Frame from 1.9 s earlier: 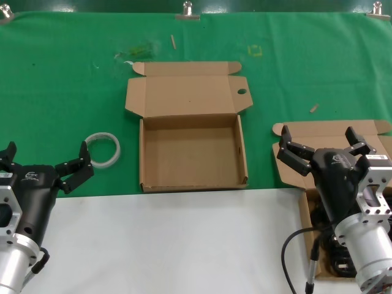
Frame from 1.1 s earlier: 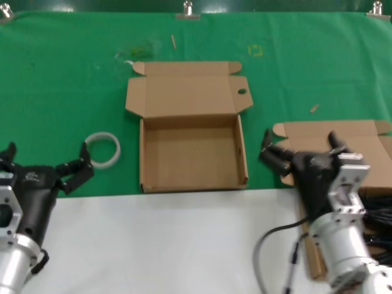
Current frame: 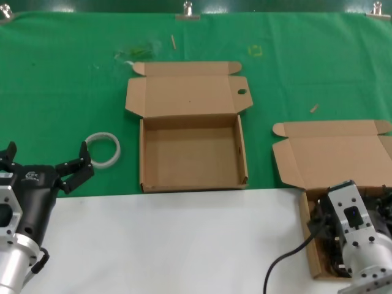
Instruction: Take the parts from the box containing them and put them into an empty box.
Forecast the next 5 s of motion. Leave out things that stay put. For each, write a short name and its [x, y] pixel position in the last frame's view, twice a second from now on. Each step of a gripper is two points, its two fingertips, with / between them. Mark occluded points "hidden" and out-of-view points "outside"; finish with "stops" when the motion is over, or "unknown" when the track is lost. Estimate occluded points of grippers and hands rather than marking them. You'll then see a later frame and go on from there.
bundled black power cord: [358, 218] [358, 218] [358, 218] [358, 218] [358, 218] [358, 218] [358, 218] [358, 218] [358, 217] [358, 212] [341, 195]
robot's right gripper: [319, 207]/[381, 188] [358, 224]/outside outside outside outside outside outside outside outside outside [389, 203]/outside

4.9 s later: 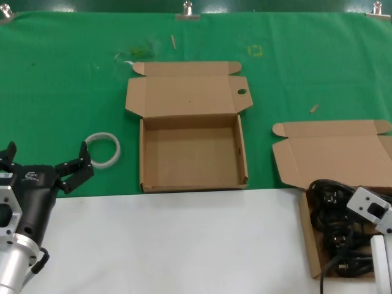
bundled black power cord: [353, 202] [293, 168] [235, 137] [187, 130] [183, 131] [190, 134] [202, 151] [208, 163] [206, 166] stops
robot's right gripper: [391, 206]/outside [373, 191]/[377, 185] [260, 143]/[265, 138] [207, 139]/[212, 134] [213, 144]/[218, 139] [219, 146]/[224, 142] [219, 148]/[226, 142] [214, 153]/[231, 137] [220, 148]/[255, 124] [235, 134]/[290, 115] [252, 123]/[315, 113]

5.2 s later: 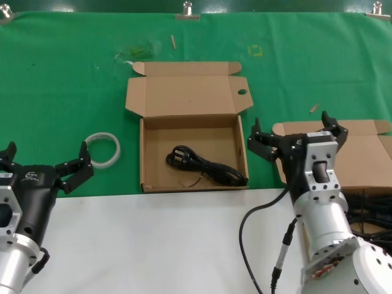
robot's right gripper: [258, 120]/[322, 114] [271, 120]/[334, 121] [279, 127]/[340, 132] stops

